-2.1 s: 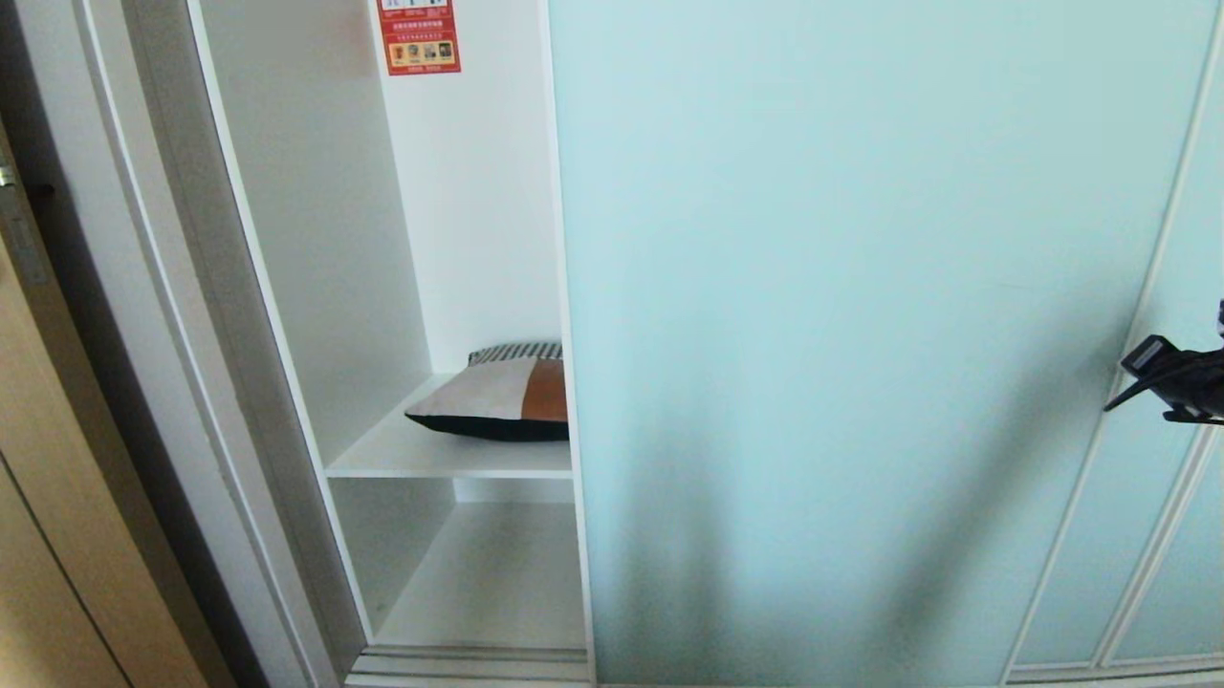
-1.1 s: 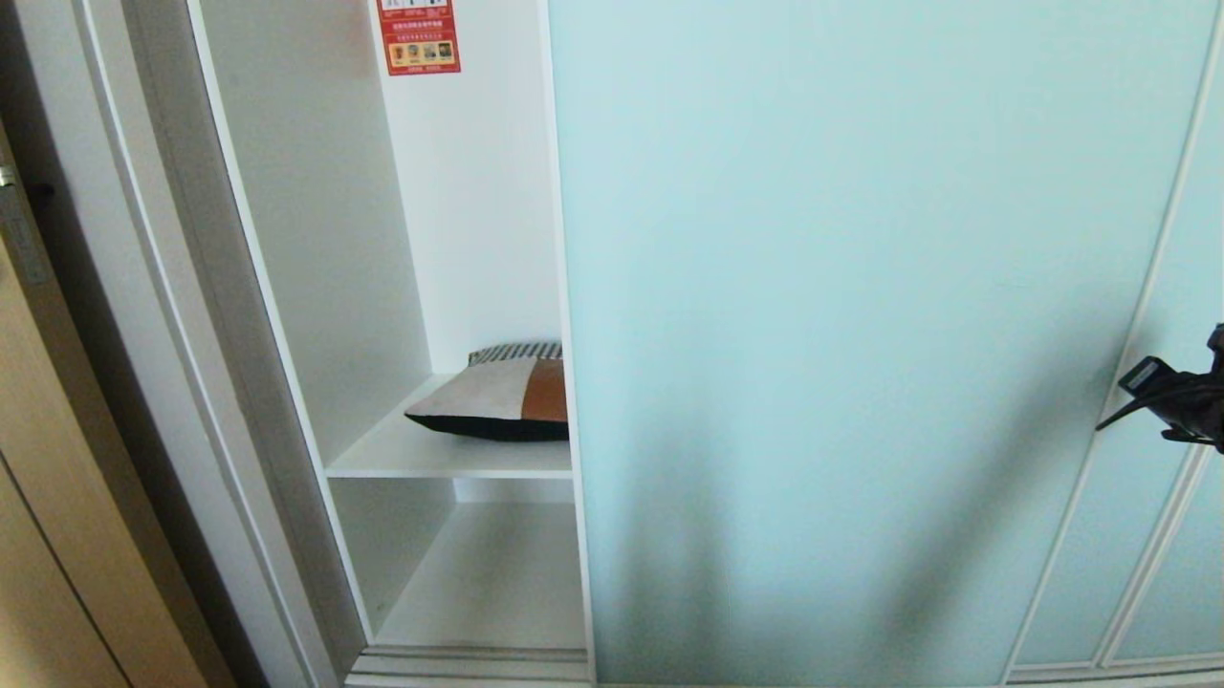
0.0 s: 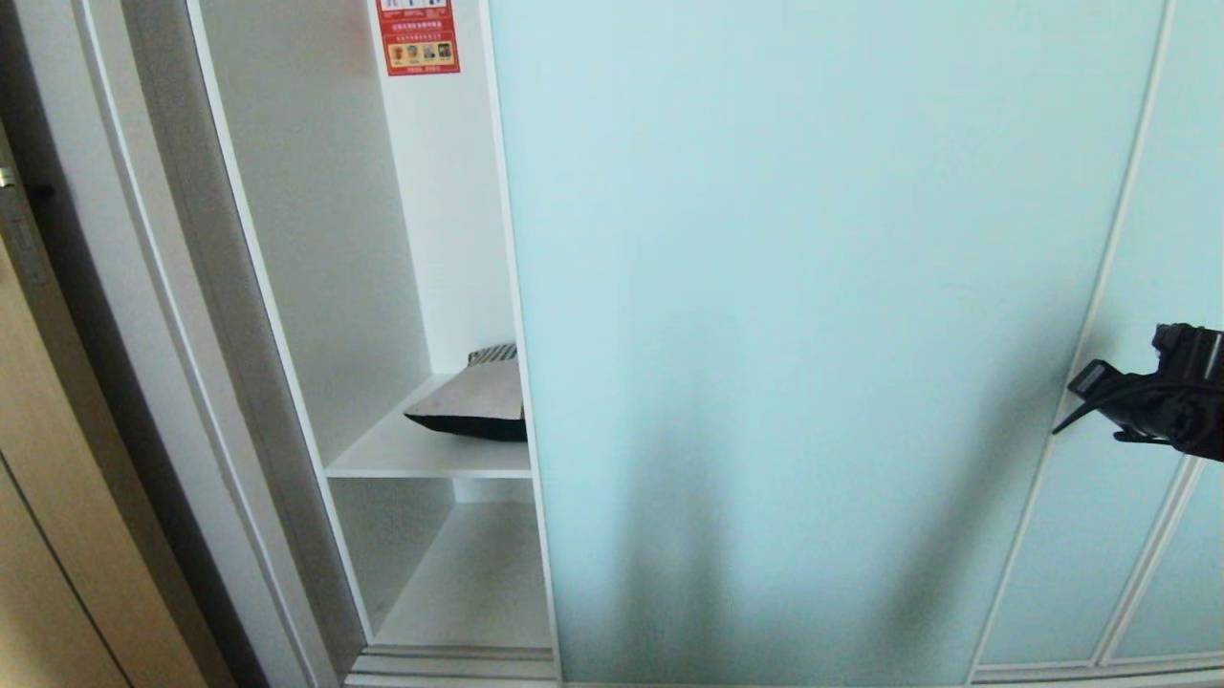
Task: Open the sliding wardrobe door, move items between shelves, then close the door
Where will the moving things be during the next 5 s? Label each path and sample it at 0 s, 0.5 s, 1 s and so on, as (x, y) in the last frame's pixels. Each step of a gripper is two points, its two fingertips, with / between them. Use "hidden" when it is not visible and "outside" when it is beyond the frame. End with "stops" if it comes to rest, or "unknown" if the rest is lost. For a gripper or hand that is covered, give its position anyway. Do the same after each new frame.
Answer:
light blue sliding wardrobe door: (805, 321) (752, 321) (702, 321) (669, 321) (651, 321) (648, 321) (644, 321) (643, 321) (643, 321) (641, 321) (626, 321)
robot's right gripper: (1064, 384)/(1065, 385) (1031, 385)/(1032, 386) (1002, 382)/(1003, 382) (965, 377)/(966, 378) (925, 387)/(926, 387) (904, 383)/(905, 384) (933, 379)/(934, 380) (950, 378)/(951, 379) (938, 385)/(939, 386) (920, 386)/(921, 387) (901, 387)/(902, 388)

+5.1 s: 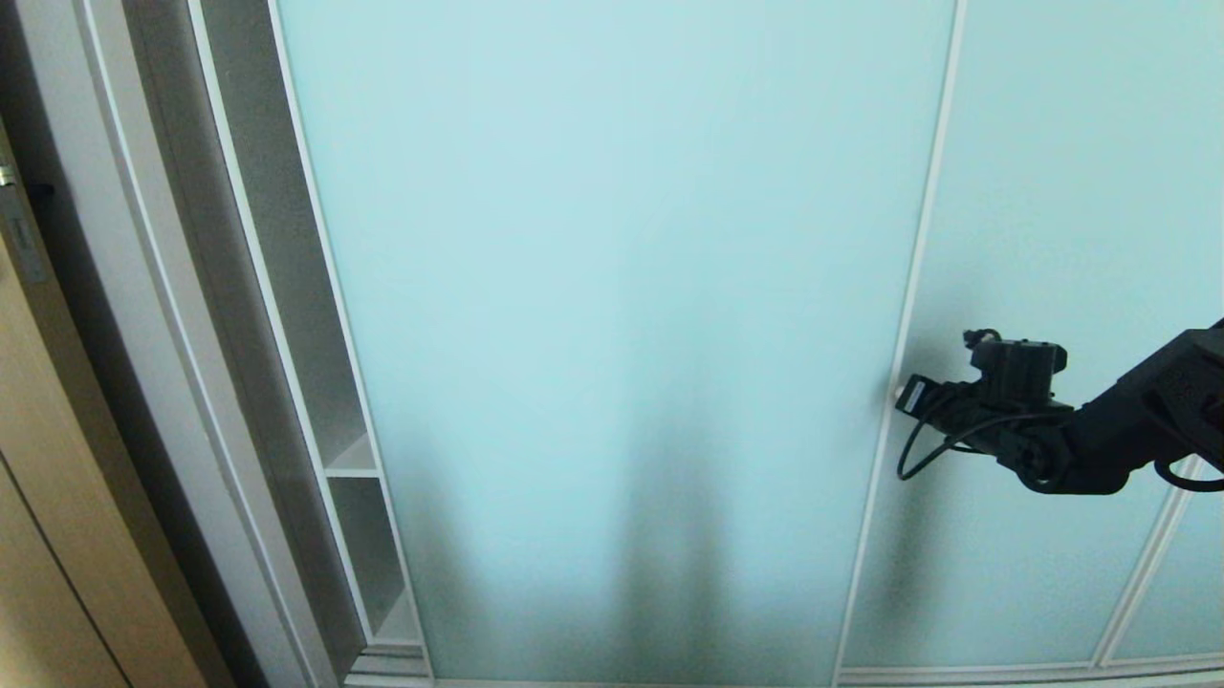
light blue sliding wardrobe door: (624, 321) (593, 321) (574, 321) (562, 321) (560, 321) (560, 321) (560, 321) (553, 321) (532, 321) (509, 321) (501, 321)
robot's right gripper: (898, 388)/(899, 389) (877, 393)/(878, 394) (848, 402)/(849, 403) (829, 406)/(830, 406) (858, 389)/(859, 389) (861, 384)/(862, 384) (841, 391)/(842, 392) (831, 397)/(831, 397) (814, 401)/(815, 401) stops

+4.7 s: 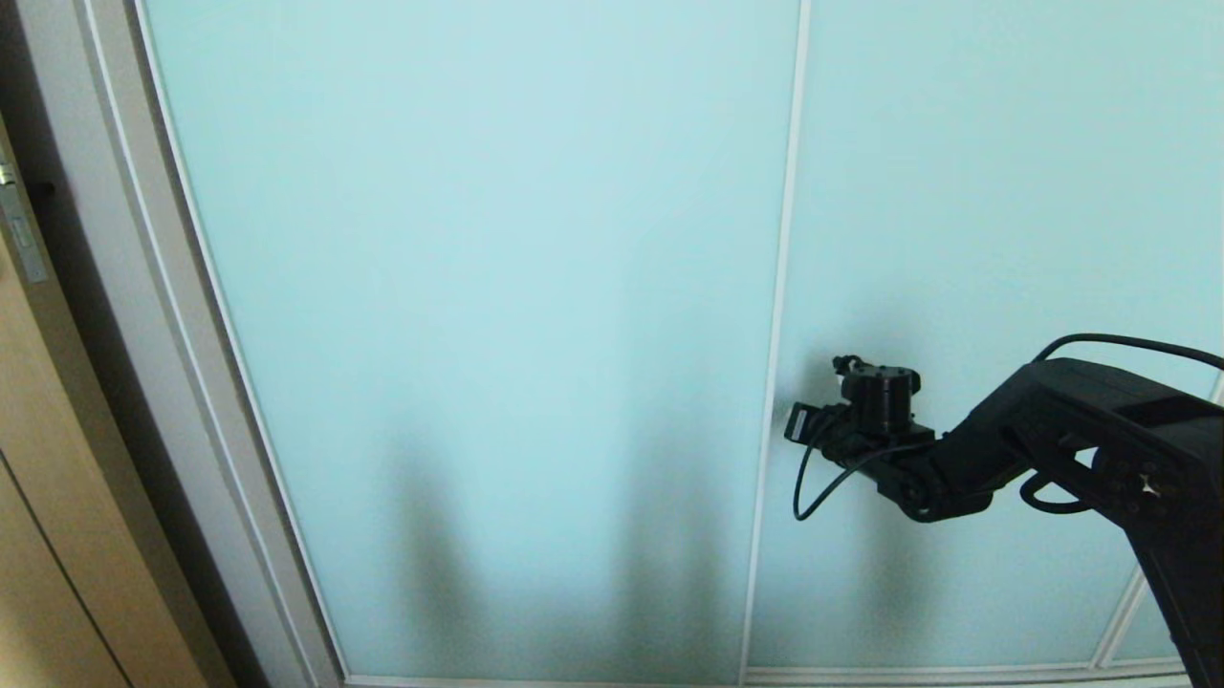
light blue sliding wardrobe door: (501, 321) (501, 321) (501, 321) (501, 321) (501, 321) (501, 321) (501, 321) (501, 321) (501, 321) (501, 321) (540, 321)
robot's right gripper: (801, 406)/(802, 406) (820, 396)/(821, 396) (907, 368)/(908, 368) (1052, 460)/(1054, 460) outside outside outside stops

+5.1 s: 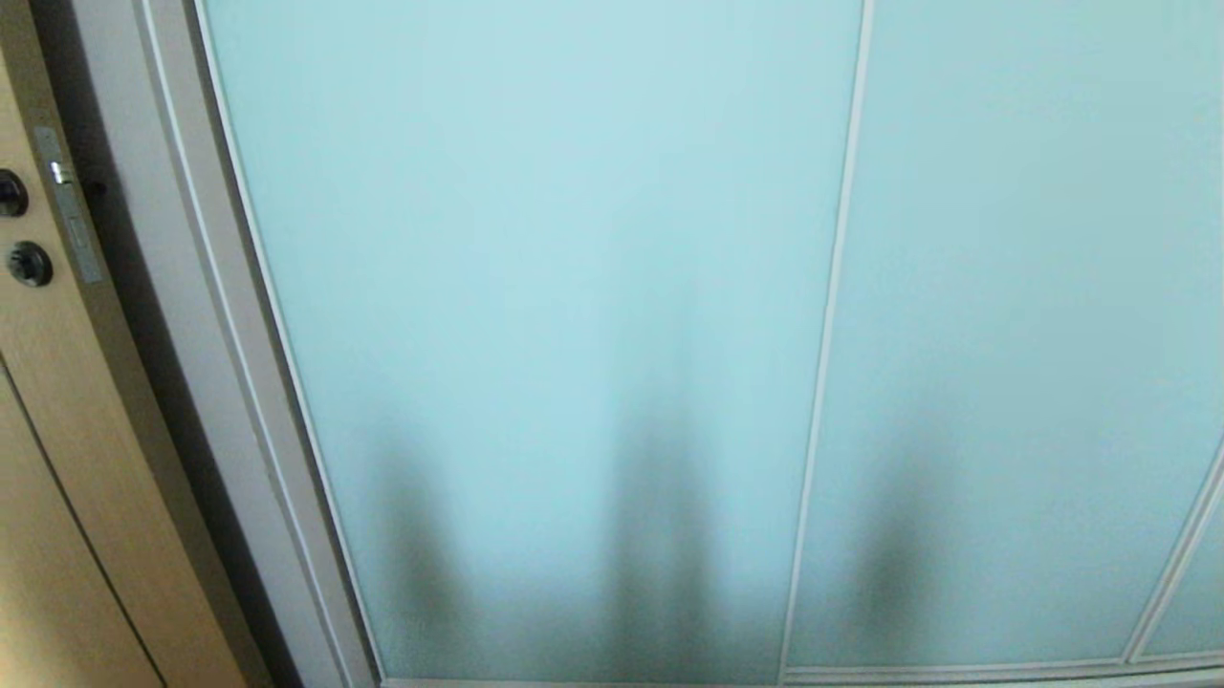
light blue sliding wardrobe door: (553, 321) (620, 321) (687, 321) (748, 321) (762, 321) stops

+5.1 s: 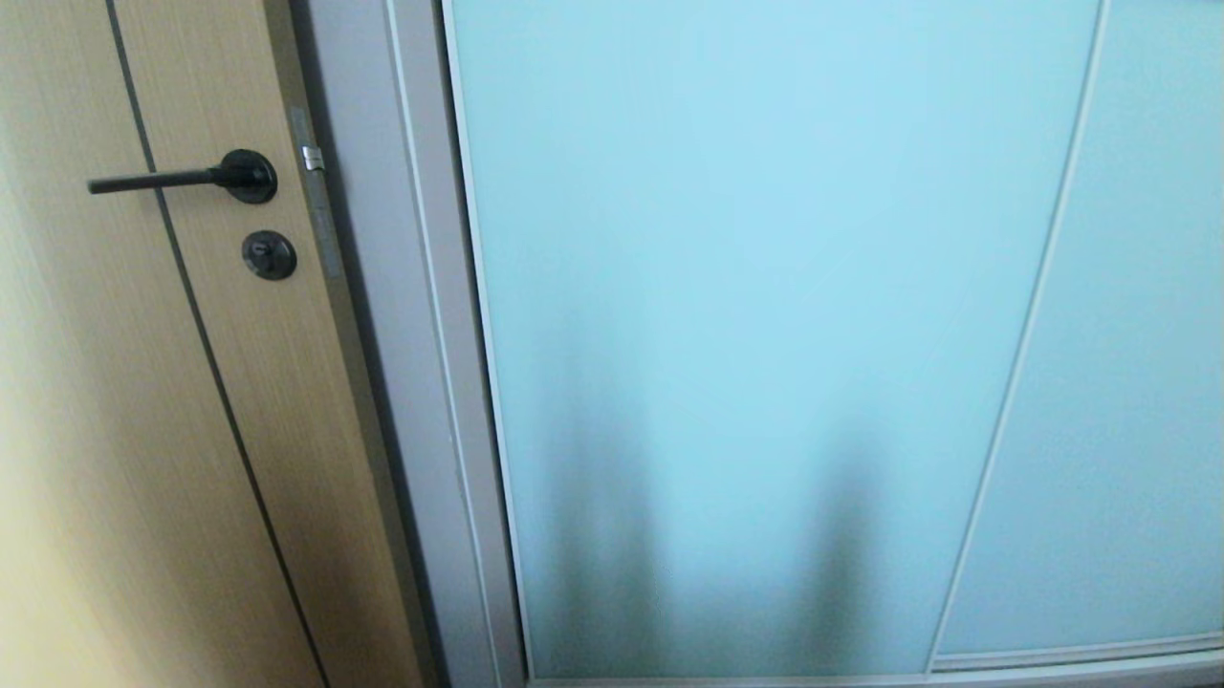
robot's left gripper: outside outside outside outside (34, 215)/(36, 215) (285, 278)/(287, 278) (350, 333)/(352, 333) (380, 305)/(382, 305) (425, 312)/(426, 312) (440, 311)/(442, 311) (431, 300)/(432, 300)

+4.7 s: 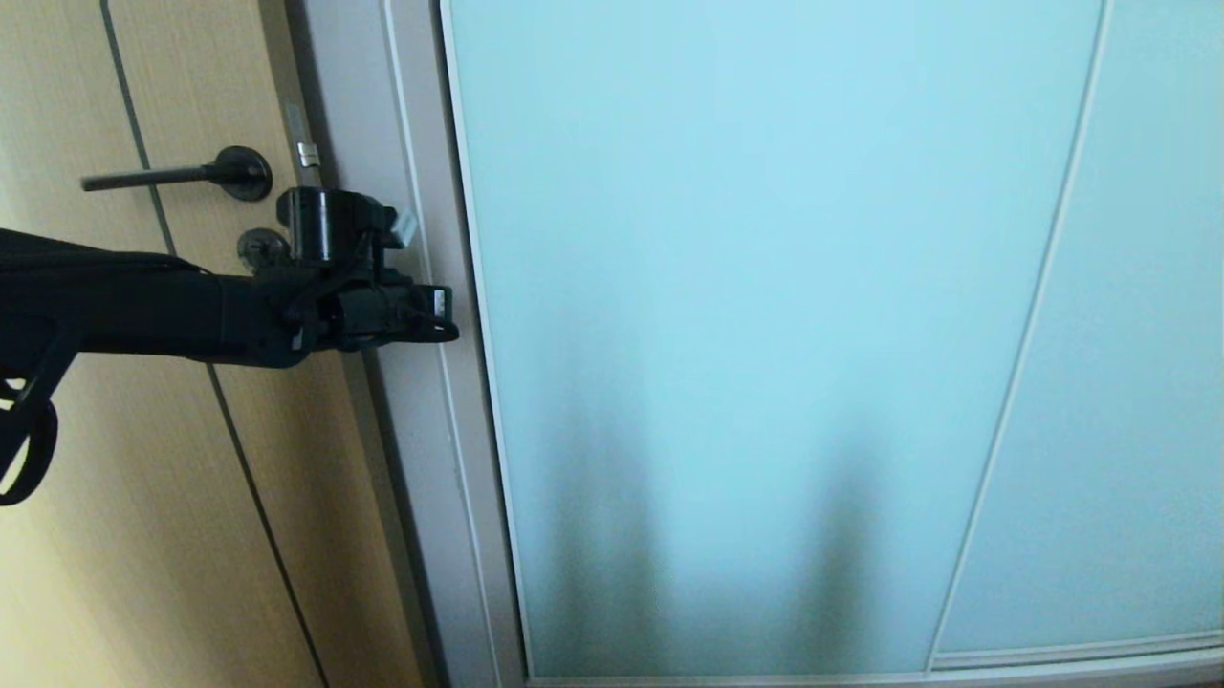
light blue sliding wardrobe door: (759, 321) (759, 321) (759, 321) (759, 321) (759, 321) (759, 321) (759, 321) (759, 321) (761, 321) (771, 321) (792, 321)
robot's left gripper: (431, 303)/(433, 303) (435, 298)/(436, 298) (437, 282)/(439, 282) (459, 291)/(460, 291) (475, 285)/(477, 285) (466, 279)/(467, 279) (450, 264)/(451, 264) (451, 258)/(452, 258) (460, 268)/(461, 268) (467, 277)/(468, 277) (495, 286)/(496, 286)

